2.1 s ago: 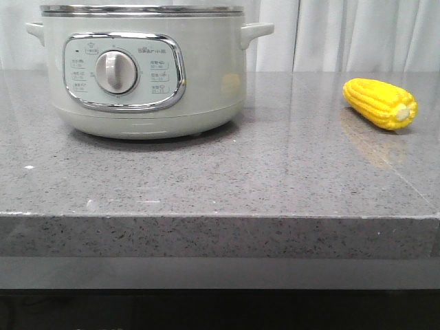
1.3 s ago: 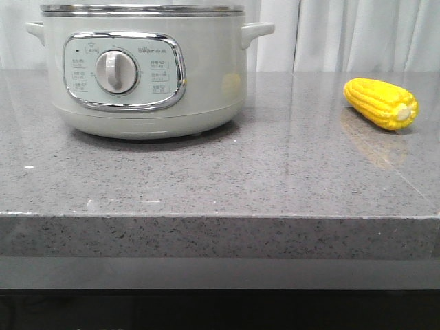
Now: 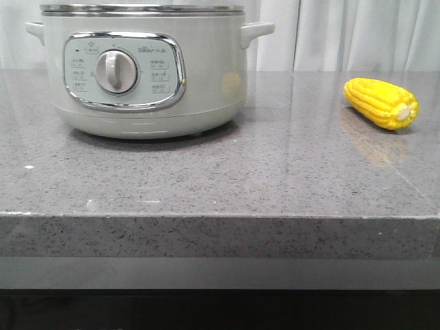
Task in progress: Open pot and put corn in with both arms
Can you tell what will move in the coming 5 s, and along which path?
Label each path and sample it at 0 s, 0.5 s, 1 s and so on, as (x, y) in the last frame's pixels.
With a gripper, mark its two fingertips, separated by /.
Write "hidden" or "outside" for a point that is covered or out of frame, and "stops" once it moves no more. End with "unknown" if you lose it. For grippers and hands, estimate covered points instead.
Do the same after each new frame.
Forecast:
robot's right gripper: outside outside outside outside outside outside outside outside outside (395, 38)/(438, 39) (362, 81)/(406, 81)

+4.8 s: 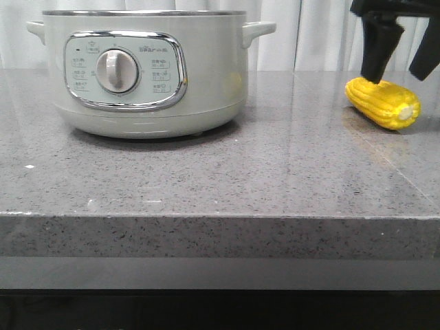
yellow corn cob: (381, 103) (382, 103) (380, 103) (380, 42) hidden hidden hidden hidden hidden hidden hidden
robot's right gripper: (375, 69)/(415, 69) (357, 98)/(400, 99) (367, 104)/(397, 104) (371, 67)/(401, 67) outside outside (158, 35)/(184, 33) outside outside outside outside

